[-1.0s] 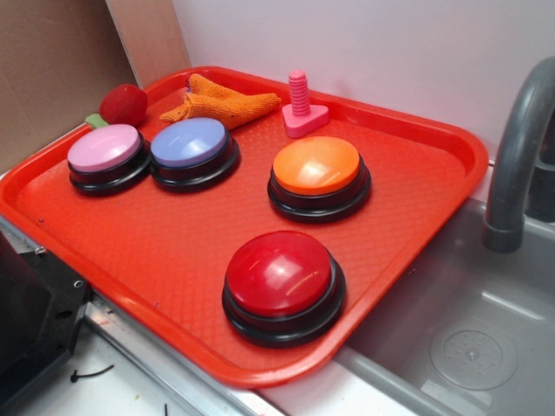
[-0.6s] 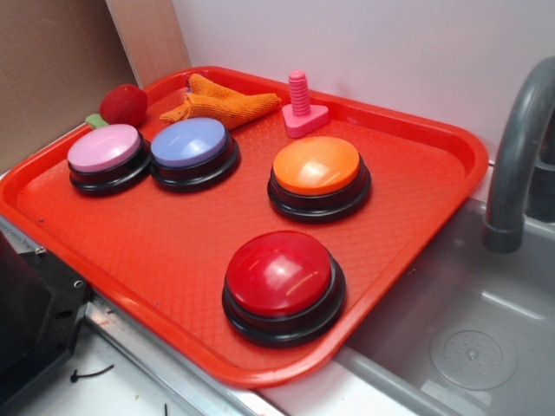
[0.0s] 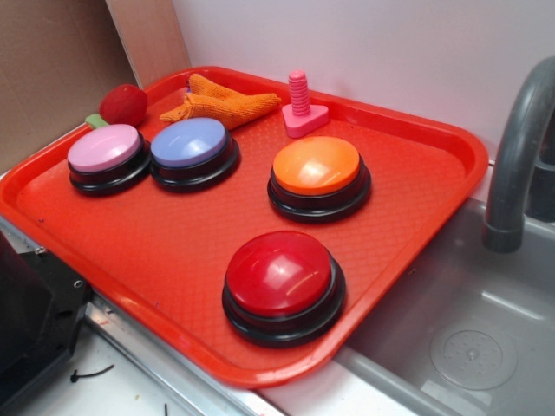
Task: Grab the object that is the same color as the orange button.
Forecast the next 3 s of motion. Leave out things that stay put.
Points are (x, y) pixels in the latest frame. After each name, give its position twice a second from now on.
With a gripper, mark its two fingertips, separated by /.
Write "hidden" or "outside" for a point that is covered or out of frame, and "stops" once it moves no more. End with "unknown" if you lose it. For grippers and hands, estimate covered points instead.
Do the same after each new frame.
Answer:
orange cloth: (219, 103) (219, 103) (219, 103) (221, 107) (222, 111) (214, 107) (169, 68)
robot's right gripper: outside (109, 34)/(168, 28) (162, 87)/(216, 84) (199, 118)/(251, 117) (213, 125)/(259, 128) (208, 123)/(232, 126) (165, 68)/(181, 70)

